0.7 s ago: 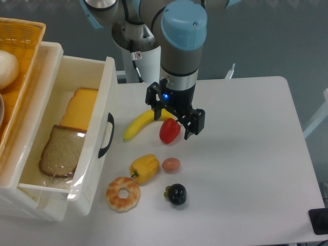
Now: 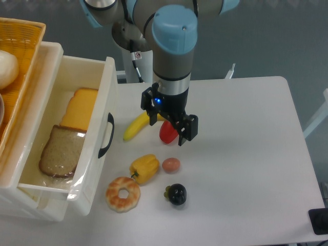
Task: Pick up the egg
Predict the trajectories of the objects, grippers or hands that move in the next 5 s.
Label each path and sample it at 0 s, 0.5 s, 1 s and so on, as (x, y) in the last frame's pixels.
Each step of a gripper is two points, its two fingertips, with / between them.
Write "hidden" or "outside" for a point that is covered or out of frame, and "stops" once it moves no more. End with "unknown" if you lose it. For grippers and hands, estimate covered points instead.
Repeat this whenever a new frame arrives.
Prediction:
gripper: (180, 140)/(154, 121) (172, 151)/(147, 134) (167, 166)/(147, 144) (171, 168)/(158, 143) (173, 168)/(163, 143) (174, 174)/(165, 149) (174, 174)/(165, 150) (175, 175)/(166, 151) (175, 174)/(167, 151) (175, 175)/(167, 153) (174, 172)/(169, 157)

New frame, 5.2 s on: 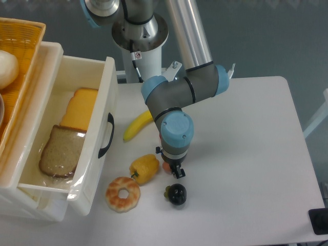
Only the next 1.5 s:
brown egg: (171, 166) (173, 166) (167, 159) (162, 152)
gripper: (174, 171)/(169, 158) (179, 174)/(174, 162) (174, 163)/(169, 151) (165, 160)/(163, 147)

